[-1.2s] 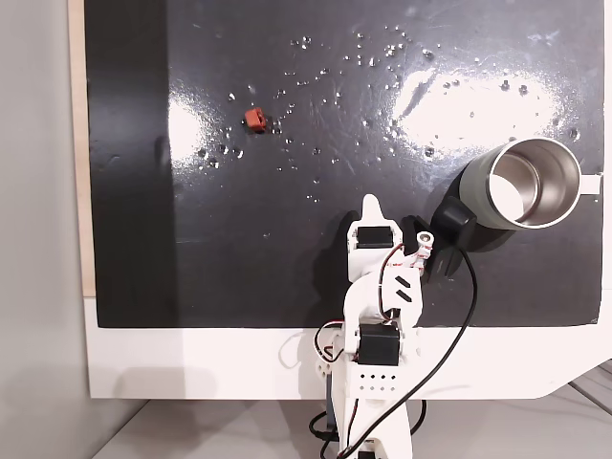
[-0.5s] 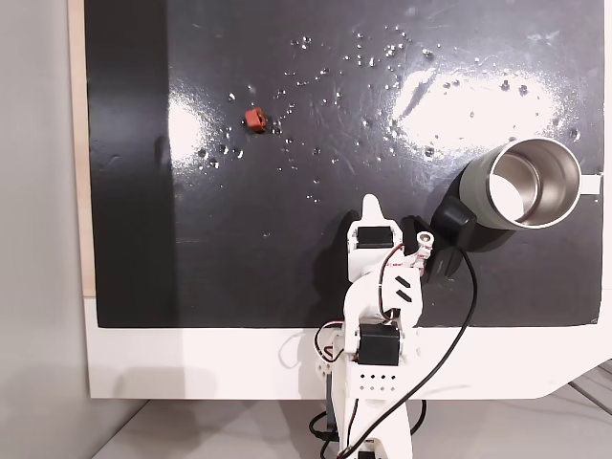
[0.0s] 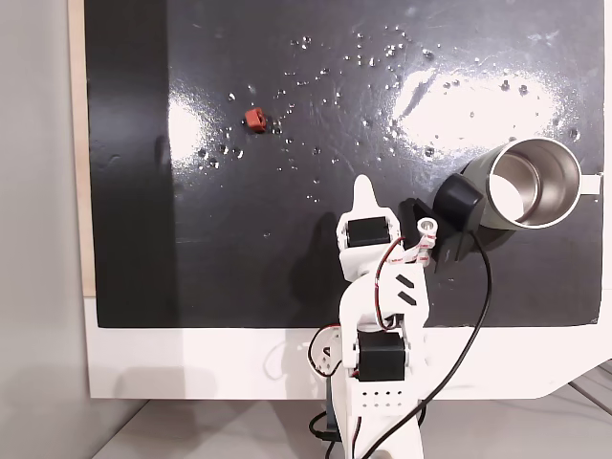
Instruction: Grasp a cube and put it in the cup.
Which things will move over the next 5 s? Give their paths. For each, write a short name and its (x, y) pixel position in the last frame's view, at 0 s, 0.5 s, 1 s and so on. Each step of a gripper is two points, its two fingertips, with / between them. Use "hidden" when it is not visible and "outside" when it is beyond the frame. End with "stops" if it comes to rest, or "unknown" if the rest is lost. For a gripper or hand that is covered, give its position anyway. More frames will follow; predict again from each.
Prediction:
gripper: (365, 177)/(365, 177) (331, 121)/(331, 121) (290, 111)/(290, 111) (273, 111)/(273, 111) (262, 113)/(262, 113) (259, 118)/(258, 114) (259, 132)/(251, 102) (261, 138)/(253, 108) (266, 139)/(258, 111) (266, 140)/(261, 122) (267, 141)/(263, 128)

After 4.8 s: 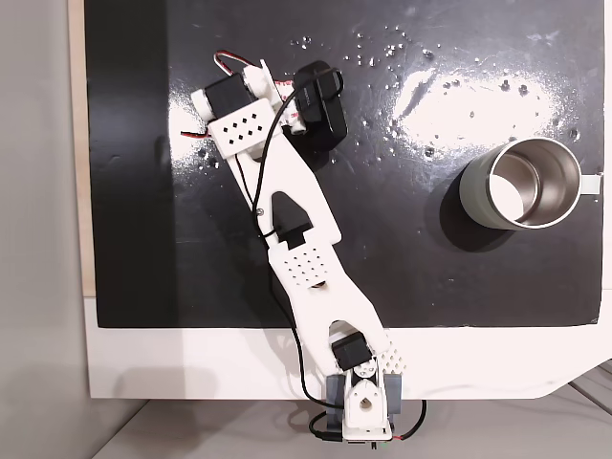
small red cube: hidden hidden hidden hidden hidden hidden (592, 136) (571, 161) (549, 182) (534, 189) (519, 197)
gripper: (266, 141)/(263, 128) (262, 134)/(258, 120) (253, 112)/(249, 97) (274, 83)/(271, 66) (368, 67)/(370, 48) (490, 74)/(499, 57) (582, 123)/(594, 108) (576, 179)/(585, 165) (545, 193)/(552, 180) (526, 196)/(542, 158) (524, 190)/(541, 149)

